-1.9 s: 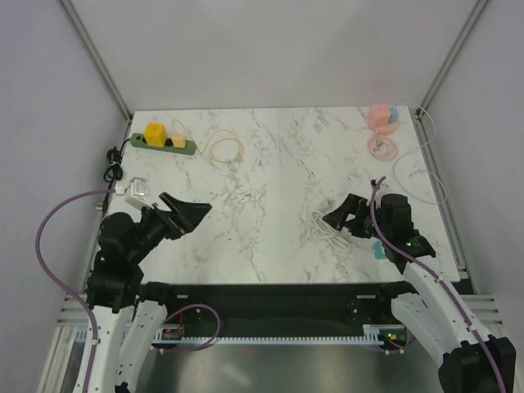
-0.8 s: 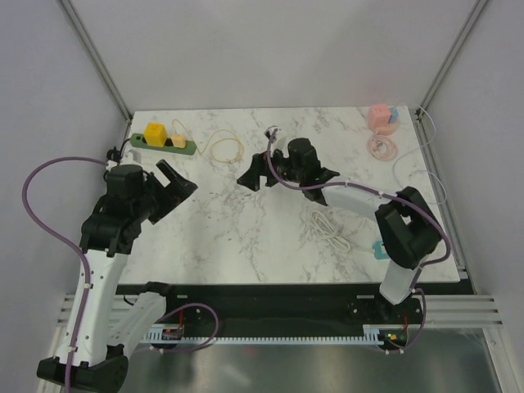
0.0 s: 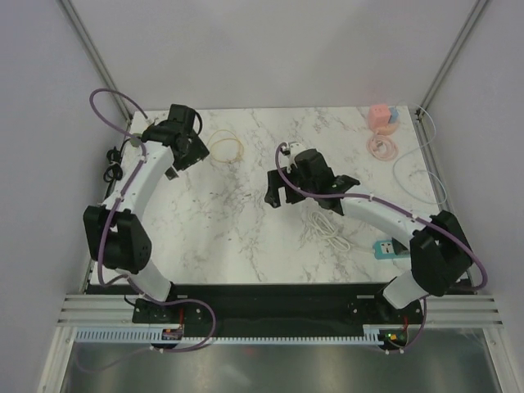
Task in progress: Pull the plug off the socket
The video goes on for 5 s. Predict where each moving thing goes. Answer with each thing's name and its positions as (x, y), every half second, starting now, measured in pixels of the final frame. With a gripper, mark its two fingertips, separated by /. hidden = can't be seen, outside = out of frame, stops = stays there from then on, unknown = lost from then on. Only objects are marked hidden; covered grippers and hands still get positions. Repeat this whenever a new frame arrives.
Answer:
robot's left gripper: (178, 175)/(200, 159) (189, 151)/(205, 136) (179, 161)/(192, 146) (184, 158)/(197, 142) (187, 160)/(198, 145) (191, 154)/(196, 148) (187, 165)/(191, 160) (187, 155)/(199, 142) (184, 160)/(197, 143) (183, 158)/(194, 142) (185, 153)/(192, 143)
robot's right gripper: (266, 199)/(289, 191) (274, 205)/(296, 194) (276, 207)/(298, 196) (278, 207)/(300, 196) (280, 204)/(302, 194) stops

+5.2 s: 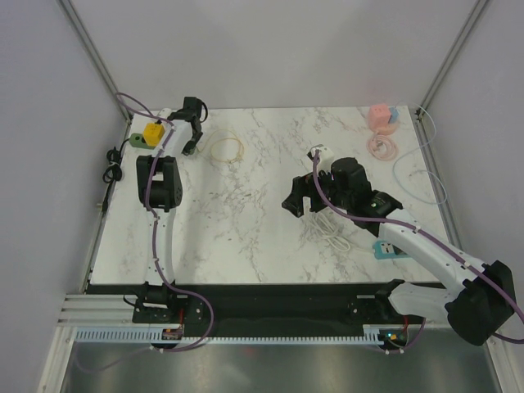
green power strip: (163, 145) (162, 151) (181, 183) (207, 206) (210, 216) stops
yellow cube adapter: (154, 134) (153, 139) (174, 170) (200, 194) (203, 207) stops
thin yellow cable: (219, 145) (221, 146) (225, 151) (217, 165) (216, 170) stops
bundled black power cord: (113, 167) (113, 167) (116, 168) (135, 185) (137, 192) stops
robot's left gripper: (185, 153)/(192, 143) (185, 163)/(193, 154) (203, 200)/(213, 192) (229, 230)/(240, 222) (241, 247)/(250, 242) (236, 250)/(255, 238) (217, 234)/(226, 226) (195, 211)/(196, 210) (199, 200)/(199, 200) (199, 203)/(199, 203) (200, 205)/(200, 205)
robot's right gripper: (283, 204)/(304, 193) (283, 204)/(304, 194) (284, 206)/(305, 198) (288, 215)/(310, 208) (291, 222)/(313, 215) (291, 225)/(313, 218) (282, 229)/(301, 220) (241, 234)/(258, 219) (226, 237)/(238, 222) (220, 231)/(230, 218) (225, 229)/(230, 222)

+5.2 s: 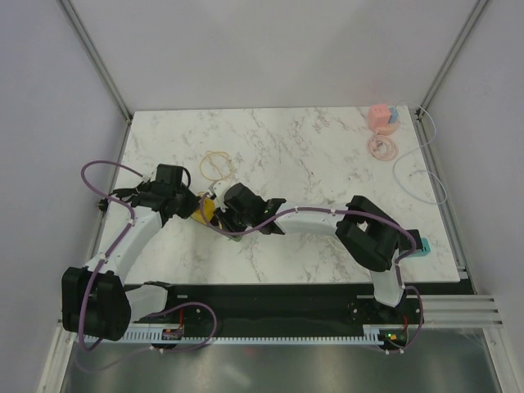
small orange charger plug: (224, 223) (224, 223) (223, 221) (230, 172) (244, 114) (285, 34) hidden (308, 126) (308, 131) stops
thin yellow cable: (216, 170) (216, 170) (216, 170) (220, 161) (236, 148) (308, 125) (315, 138) stops
robot's left gripper: (200, 205)/(200, 205) (201, 205)/(201, 205) (202, 204)/(202, 204) (194, 203)/(202, 195) (192, 200)/(200, 192) (194, 202)/(202, 195) (197, 204)/(206, 197) (200, 207)/(210, 199) (200, 207)/(211, 198) (204, 212)/(213, 203) (173, 190)/(188, 173)
robot's right gripper: (224, 229)/(230, 222) (224, 229)/(229, 222) (222, 223)/(228, 217) (227, 191)/(234, 184) (243, 114)/(251, 108) (282, 40)/(293, 36) (283, 99)/(292, 97) (306, 125)/(312, 128) (303, 126)/(312, 133) (310, 126)/(325, 136) (292, 146)/(313, 150)

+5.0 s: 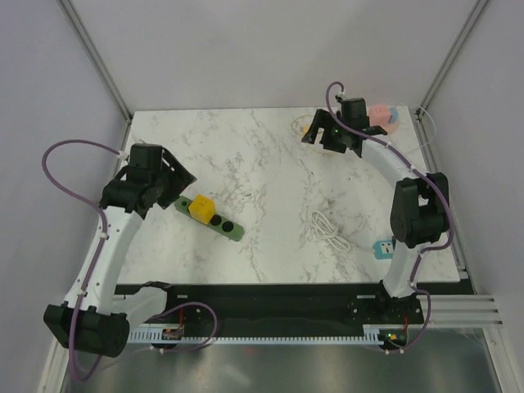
bundled black power cord: (137, 192) (137, 192) (137, 192) (137, 192) (138, 192) (138, 192) (144, 193) (149, 195) stops
robot's left gripper: (178, 194)/(194, 178) (125, 191)/(130, 179) (114, 188)/(121, 176) (115, 188)/(123, 177) (120, 192)/(125, 183) (122, 192)/(126, 185) (125, 193)/(125, 193) (149, 185)/(149, 185) (159, 185)/(169, 174) (135, 189)/(148, 170) (141, 202)/(150, 183)
robot's right gripper: (303, 141)/(323, 147) (274, 203)/(296, 200) (280, 207)/(303, 204) (281, 207)/(303, 204) (281, 207)/(303, 204) (282, 210)/(304, 207) stops

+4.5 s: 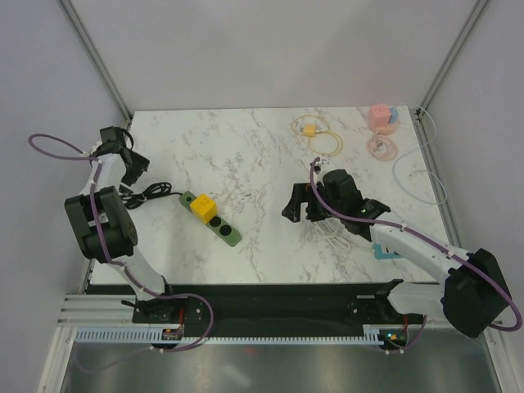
green power strip: (210, 219) (210, 219) (211, 219) (213, 218) (221, 217) (228, 218) stops
yellow cube adapter: (204, 208) (204, 208) (204, 208) (208, 206) (224, 204) (237, 205) (237, 205) (237, 205) (237, 205) (237, 205) (239, 209)
bundled black power cord: (148, 194) (150, 194) (155, 193) (168, 186) (180, 178) (180, 179) (175, 181) (172, 175) (173, 174) (176, 174) (186, 170)
robot's left gripper: (133, 191)/(145, 171) (141, 202)/(150, 184) (148, 192)/(148, 192) (158, 180)/(158, 180) (173, 166)/(173, 166) (167, 172)/(190, 159) (183, 187)/(205, 174) (220, 236)/(241, 226) (228, 235)/(248, 225) (230, 239)/(244, 232) (233, 240)/(239, 237)
robot's right gripper: (283, 213)/(305, 209) (282, 213)/(304, 210) (282, 213)/(304, 210) (282, 214)/(304, 211) (282, 214)/(304, 211) (277, 218)/(299, 214) (276, 221)/(298, 217) (277, 223)/(299, 219) (276, 224)/(298, 220) (272, 224)/(293, 220) (251, 219)/(271, 217)

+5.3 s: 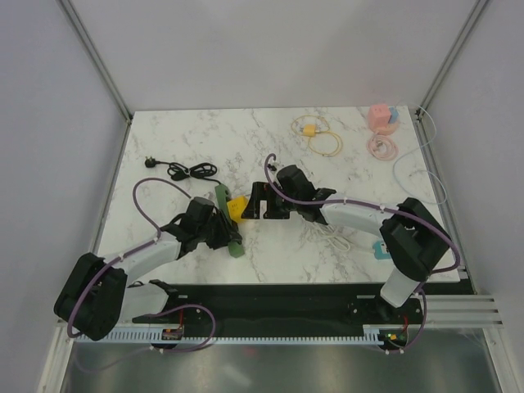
green power strip: (229, 221) (230, 224) (230, 226) (228, 227) (237, 231) (244, 234) (246, 242) (246, 242) (243, 244) (240, 247) (238, 249)
yellow cube adapter: (239, 210) (240, 213) (241, 216) (239, 216) (241, 220) (245, 224) (246, 231) (245, 232) (243, 233) (241, 235) (240, 237)
bundled black power cord: (187, 170) (189, 172) (192, 174) (192, 175) (192, 177) (193, 181) (192, 187) (192, 187) (191, 188) (189, 190) (189, 192)
robot's left gripper: (234, 241)/(241, 237) (234, 246)/(240, 243) (234, 247)/(240, 244) (232, 249)/(238, 246) (220, 242)/(238, 233) (208, 237)/(227, 224) (209, 230)/(223, 213) (214, 232)/(227, 216) (218, 229)/(229, 216) (222, 225)/(227, 219) (219, 227)/(224, 221)
robot's right gripper: (243, 216)/(264, 216) (239, 213)/(259, 214) (233, 215)/(254, 216) (225, 217)/(240, 217) (230, 220)/(246, 216) (235, 224)/(249, 217) (235, 233)/(248, 225) (233, 234)/(246, 226) (231, 234)/(244, 227) (229, 236)/(241, 229) (228, 238)/(241, 232)

